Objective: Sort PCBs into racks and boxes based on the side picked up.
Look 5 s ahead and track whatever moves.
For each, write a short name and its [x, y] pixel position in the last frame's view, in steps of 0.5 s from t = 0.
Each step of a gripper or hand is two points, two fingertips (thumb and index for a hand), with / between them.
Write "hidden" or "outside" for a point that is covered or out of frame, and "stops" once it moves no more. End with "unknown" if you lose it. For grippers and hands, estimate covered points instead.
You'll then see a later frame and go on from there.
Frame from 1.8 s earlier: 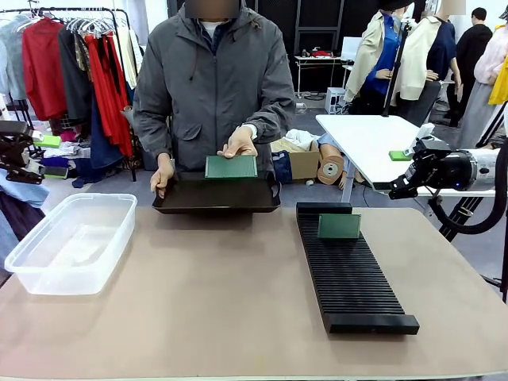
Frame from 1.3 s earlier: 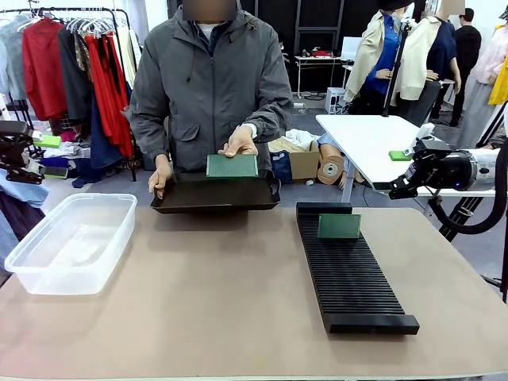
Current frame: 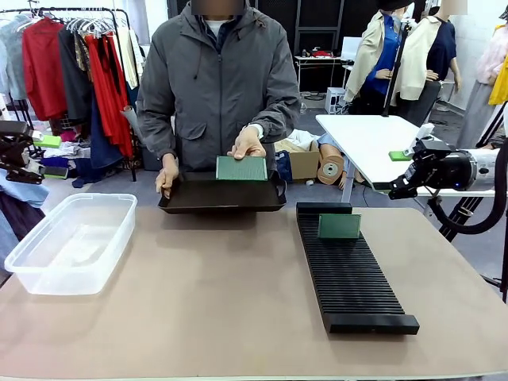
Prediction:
green circuit board: [241, 168] [244, 169] [248, 170] [251, 171] [251, 173] [254, 174] [256, 173] [259, 173] [259, 177] stops
hand on the right: [237, 158]/[229, 155] [240, 159]/[232, 156] [243, 160]/[235, 157] [246, 161]/[238, 158] [247, 162]/[239, 160] [250, 163]/[240, 160] [252, 162]/[243, 159] [254, 162]/[245, 160] [255, 166]/[245, 163] stops
robot's right gripper: [374, 187]/[390, 157] [361, 183]/[376, 154] [348, 181]/[361, 152] [330, 188]/[339, 159] [317, 190]/[323, 163] [304, 189]/[309, 163] [293, 190]/[297, 165] [284, 188]/[288, 164] [276, 186]/[279, 163] [270, 185]/[272, 162] [267, 181]/[268, 165]

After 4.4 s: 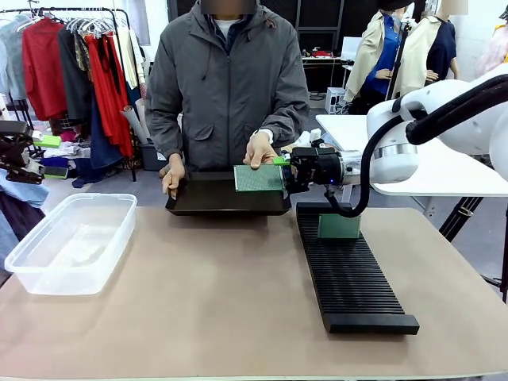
hand on the right: [254, 167]/[245, 164] [253, 167]/[244, 164] [252, 165]/[243, 162] [250, 168]/[240, 164] [251, 169]/[241, 165] [251, 169]/[241, 165] [259, 170]/[255, 171] [272, 177]/[276, 186] [276, 185]/[278, 197] [279, 189]/[280, 200] [282, 188]/[284, 196]
robot's right gripper: [270, 185]/[273, 162] [268, 183]/[269, 165] [264, 175]/[264, 168] [261, 173]/[261, 173] stops

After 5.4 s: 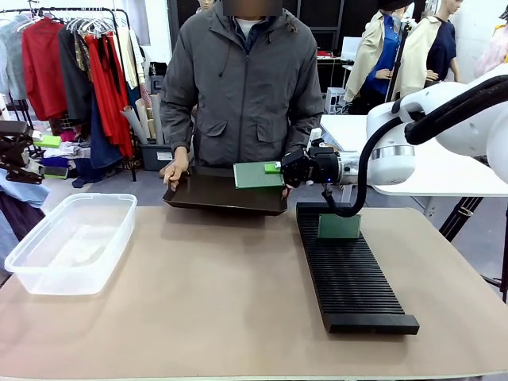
green circuit board: [259, 175] [277, 167] [299, 170] [314, 179] [324, 199] [341, 216] [349, 233] [351, 242] [351, 246] [351, 250] [352, 253]
hand on the right: [284, 187]/[287, 193] [289, 187]/[297, 187] [286, 186]/[294, 187] [284, 185]/[290, 188] [286, 187]/[292, 187] stops
robot's right gripper: [265, 170]/[265, 169] [285, 162]/[285, 162] [306, 164]/[307, 164] [321, 173]/[321, 172] [329, 192]/[329, 192] [349, 209]/[349, 209] [356, 227]/[357, 227] [358, 238]/[358, 238] [356, 241]/[356, 241] [358, 245]/[358, 246] [359, 248]/[359, 249]

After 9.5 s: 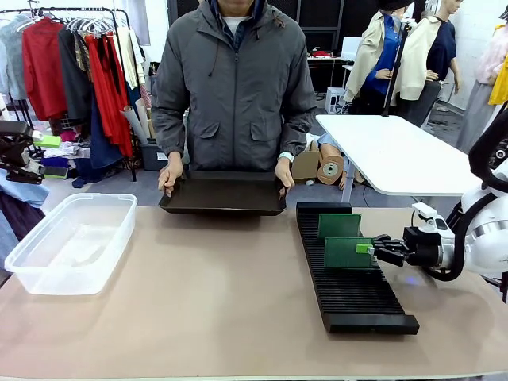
robot's right gripper: [356, 247]/[356, 247] [355, 248]/[356, 248] [356, 248]/[356, 249] [357, 249]/[357, 249] [357, 249]/[357, 250] [357, 251]/[357, 251] [357, 251]/[357, 252] [356, 250]/[360, 256] [358, 245]/[367, 257] stops

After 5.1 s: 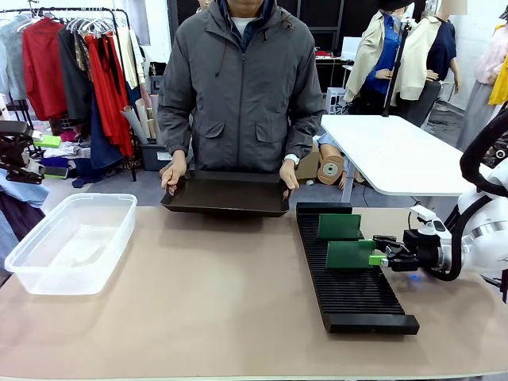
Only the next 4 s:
robot's right gripper: [358, 245]/[369, 258] [358, 245]/[369, 258] [358, 245]/[369, 258] [356, 233]/[367, 244] [351, 210]/[365, 211] [348, 203]/[366, 187] [356, 183]/[372, 156] [357, 180]/[372, 149] [357, 180]/[372, 149]

